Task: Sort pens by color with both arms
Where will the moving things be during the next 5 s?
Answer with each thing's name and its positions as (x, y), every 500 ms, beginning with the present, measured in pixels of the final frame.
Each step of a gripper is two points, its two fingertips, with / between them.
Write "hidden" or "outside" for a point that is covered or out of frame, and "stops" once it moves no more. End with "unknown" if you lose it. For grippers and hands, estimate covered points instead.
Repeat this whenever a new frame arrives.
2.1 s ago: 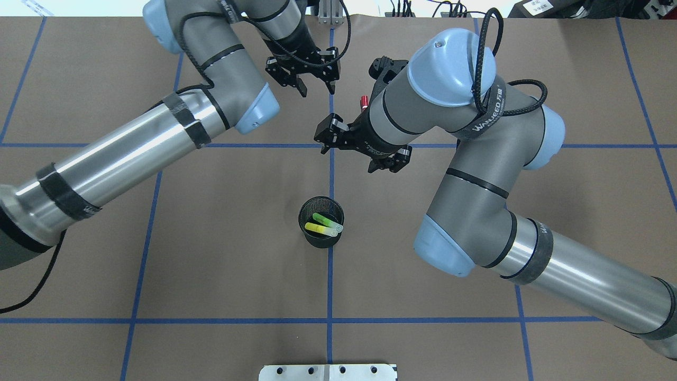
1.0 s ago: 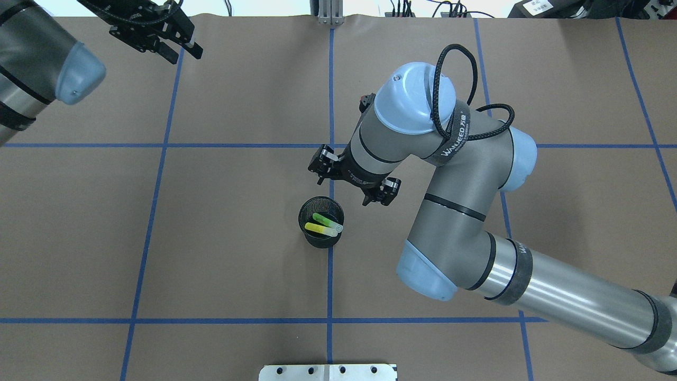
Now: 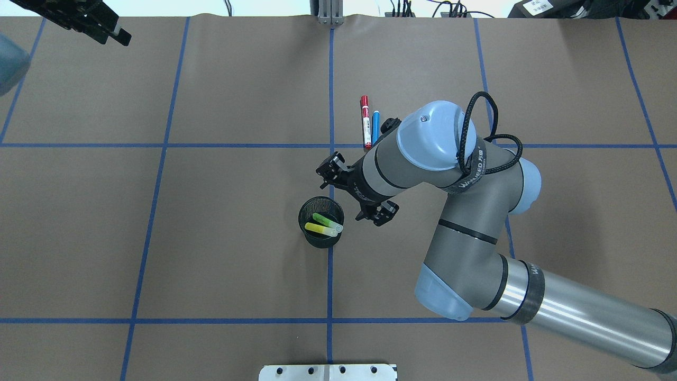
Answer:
robot's right gripper: (325, 185)/(357, 214) (330, 186)/(354, 217) (330, 197)/(348, 227) (334, 203)/(349, 230) (335, 209)/(347, 232) (330, 214)/(341, 236) (331, 217)/(340, 235) (334, 217)/(342, 235) (334, 220)/(340, 232) stops

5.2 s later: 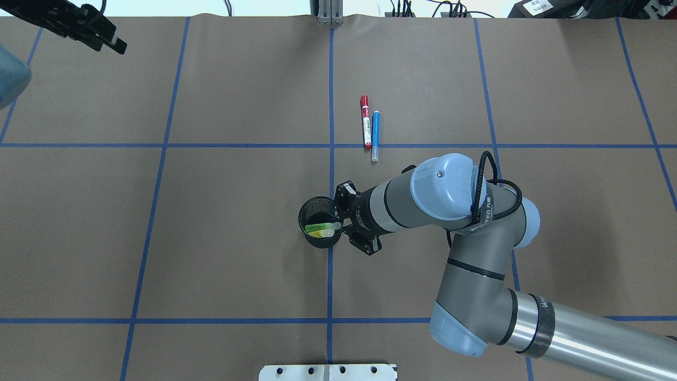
green highlighter pen: (324, 226) (331, 216) (343, 200) (347, 189) (352, 154) (357, 119) (361, 94) hidden hidden hidden (341, 128)
yellow highlighter pen: (320, 232) (324, 229) (326, 221) stops
robot's left gripper: (102, 48)/(124, 51) (104, 50)/(126, 53) (112, 58)/(135, 62) (126, 69)/(148, 73) (136, 78)/(159, 82) (138, 82)/(161, 88) (132, 89)/(155, 95) (130, 96)/(153, 101) (129, 100)/(151, 106) stops
robot's right gripper: (334, 221)/(338, 228) (339, 210)/(342, 218) (348, 194)/(352, 202) (356, 176)/(360, 185) (370, 143)/(373, 152) (376, 104)/(378, 112) (359, 82)/(360, 90) (343, 77)/(344, 85) (346, 83)/(347, 90) (343, 91)/(344, 99) (339, 91)/(342, 99)

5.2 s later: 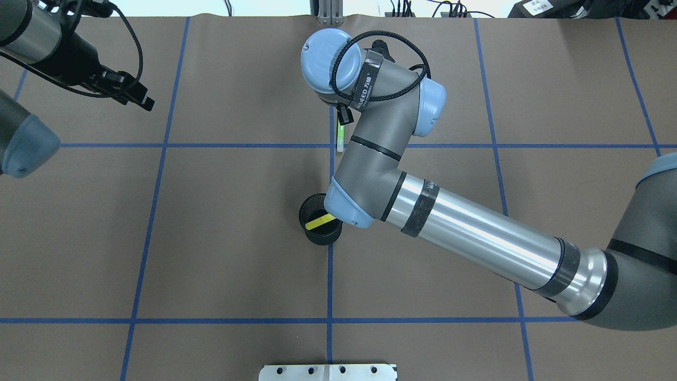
robot's left gripper: (129, 102)/(152, 107) (137, 106)/(160, 111) (166, 120)/(190, 123) (205, 137)/(231, 133) (236, 171)/(266, 157) (257, 209)/(284, 187) (270, 232)/(291, 205) (289, 224)/(303, 195) (308, 201)/(319, 173) (328, 189)/(335, 161) (335, 198)/(340, 171)
robot's right gripper: (337, 89)/(341, 101) (339, 92)/(349, 116) (360, 105)/(379, 123) (388, 112)/(413, 124) (416, 112)/(445, 118) (423, 108)/(458, 111) (426, 100)/(471, 101) (432, 105)/(476, 103) stops

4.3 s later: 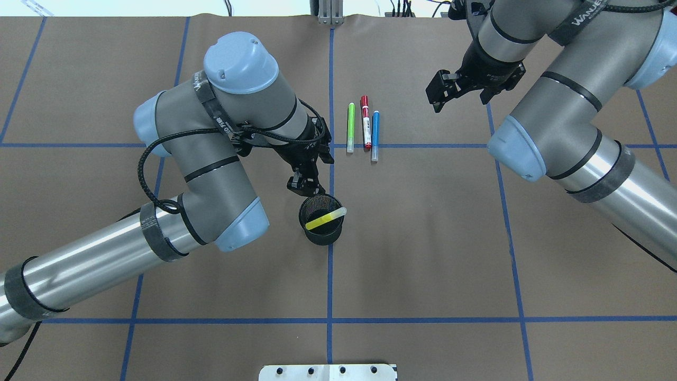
yellow highlighter pen: (326, 219) (326, 219) (326, 219) (326, 219) (326, 219) (326, 219) (326, 219) (326, 219) (326, 219) (327, 213) (334, 202)
robot's left gripper: (320, 192)/(329, 164) (333, 191)/(338, 164) (338, 206)/(343, 179) (333, 219)/(339, 192) (335, 226)/(341, 199) (338, 225)/(344, 201) (340, 222)/(345, 202) (342, 219)/(346, 204) (343, 217)/(346, 204) (345, 214)/(347, 206) (351, 211)/(353, 204)

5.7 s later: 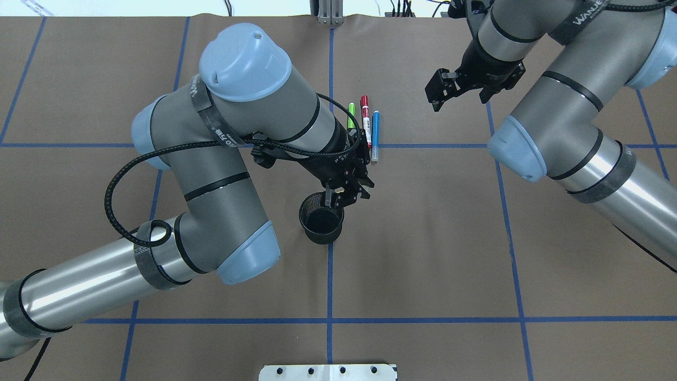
yellow highlighter pen: (344, 187) (342, 157) (331, 125) (315, 92) (305, 70) (313, 80) (329, 113) (335, 121) stops
robot's left gripper: (365, 195)/(368, 187) (356, 152)/(360, 144) (327, 117)/(334, 111) (306, 98)/(313, 95) (298, 92)/(304, 91) (309, 106)/(315, 106) (321, 131)/(328, 131) (327, 133)/(334, 133) (317, 129)/(338, 130) (255, 110)/(279, 112) (160, 88)/(184, 94)
robot's right gripper: (436, 108)/(479, 100) (440, 110)/(484, 103) (445, 112)/(489, 105) (449, 109)/(493, 103) (451, 109)/(495, 104) (451, 109)/(496, 104) (451, 108)/(496, 103) (453, 106)/(497, 101) (460, 100)/(504, 96) (494, 77)/(536, 74) (543, 52)/(584, 50)

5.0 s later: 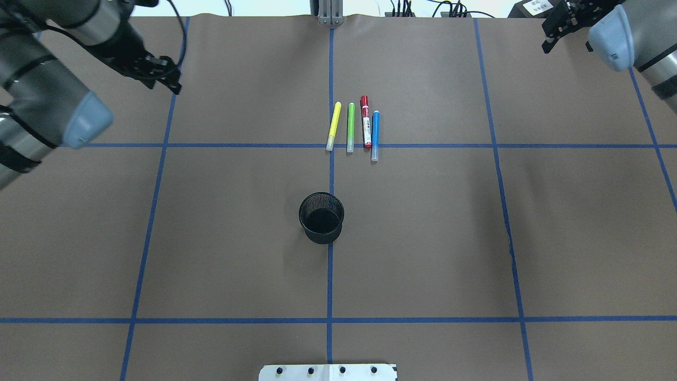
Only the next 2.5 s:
robot's left gripper: (157, 88)/(181, 93) (31, 83)/(53, 88) outside outside outside outside
robot's right gripper: (544, 52)/(585, 50) (590, 49)/(630, 48) (640, 65)/outside outside outside outside

